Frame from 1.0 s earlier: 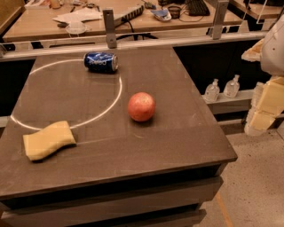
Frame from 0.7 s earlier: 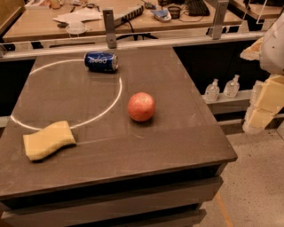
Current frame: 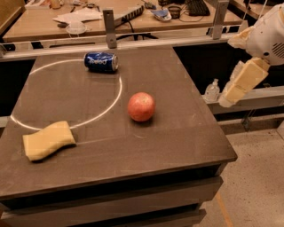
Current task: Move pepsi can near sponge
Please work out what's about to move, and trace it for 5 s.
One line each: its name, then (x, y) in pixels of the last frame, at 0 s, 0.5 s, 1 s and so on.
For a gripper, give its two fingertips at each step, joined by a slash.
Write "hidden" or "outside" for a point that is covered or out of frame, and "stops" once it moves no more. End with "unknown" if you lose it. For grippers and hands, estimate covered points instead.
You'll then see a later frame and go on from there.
blue pepsi can: (101, 63) (101, 62) (101, 62) (101, 62) (101, 62) (102, 62) (101, 63) (102, 62) (95, 63) (95, 62) (95, 61)
robot gripper: (223, 104)/(229, 42) (207, 93)/(220, 37) (189, 87)/(204, 34) (162, 80)/(179, 35) (139, 77)/(158, 41) (123, 74)/(142, 43) (112, 70)/(130, 41) (104, 71)/(116, 46) (99, 69)/(103, 53) (105, 68)/(102, 49) (111, 68)/(101, 45)

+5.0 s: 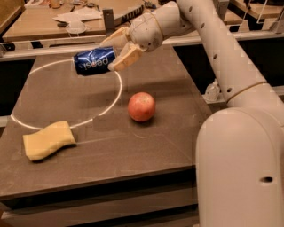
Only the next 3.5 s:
blue pepsi can: (95, 61) (90, 72) (85, 82) (77, 95) (71, 105) (73, 107) stops
robot gripper: (111, 68)/(101, 45) (106, 77)/(95, 55) (101, 87)/(90, 66) (93, 99)/(81, 79) (87, 108)/(75, 88) (96, 113)/(71, 84) (107, 115)/(81, 67) (115, 115)/(91, 51)

